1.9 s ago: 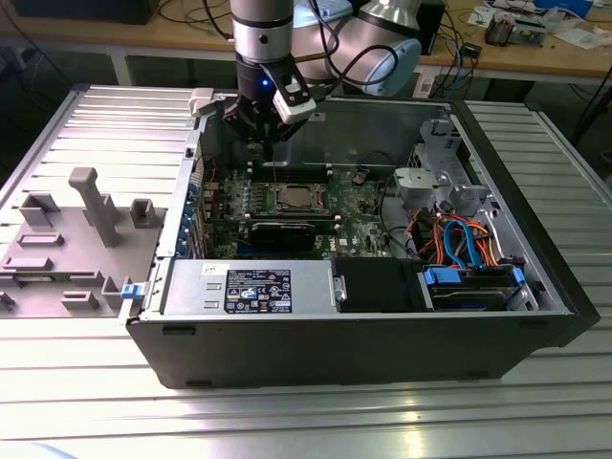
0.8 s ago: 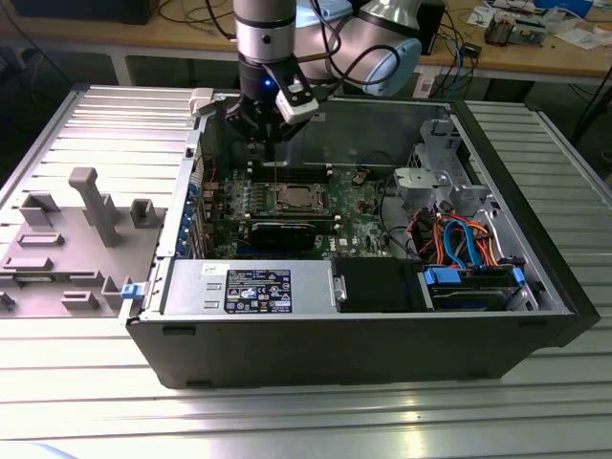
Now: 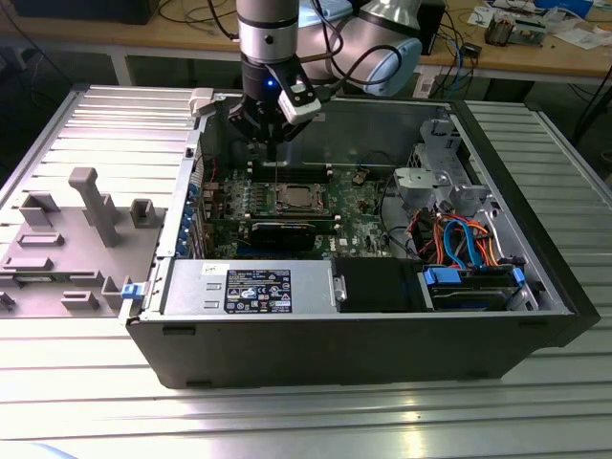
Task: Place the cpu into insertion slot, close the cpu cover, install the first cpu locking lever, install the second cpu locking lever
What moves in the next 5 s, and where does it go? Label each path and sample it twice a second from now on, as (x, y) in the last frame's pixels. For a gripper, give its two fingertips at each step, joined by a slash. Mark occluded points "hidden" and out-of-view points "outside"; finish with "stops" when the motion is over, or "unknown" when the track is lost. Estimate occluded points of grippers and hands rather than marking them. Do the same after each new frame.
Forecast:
metal CPU locking lever: (276, 171) (282, 171) (287, 171) stops

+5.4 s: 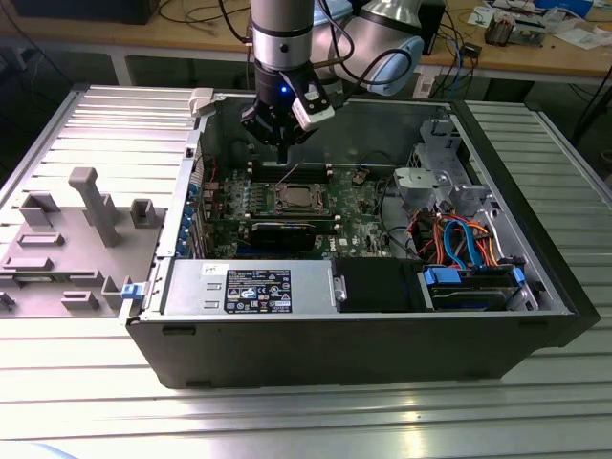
gripper: (283, 162)/(283, 162) (283, 161)/(283, 162) (283, 161)/(283, 161) (286, 164)/(285, 164) (289, 164)/(288, 164) (290, 165)/(289, 165) (291, 166)/(291, 166) stops

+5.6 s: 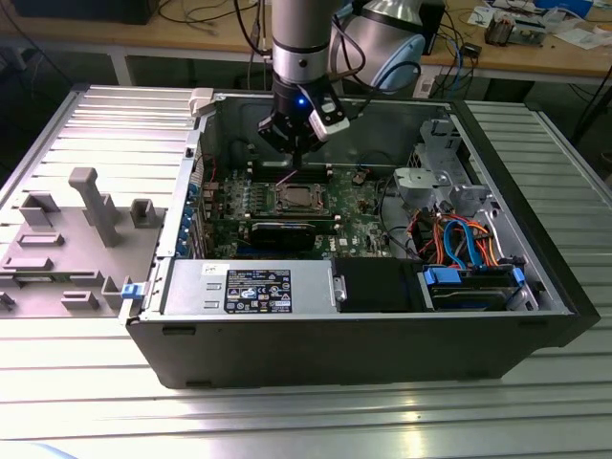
gripper: (297, 168)/(296, 168) (299, 170)/(298, 170) (301, 170)/(300, 170) (302, 171)/(301, 171) (304, 172)/(303, 172) (305, 174)/(305, 174) (307, 176)/(307, 176) (309, 180)/(308, 180) stops

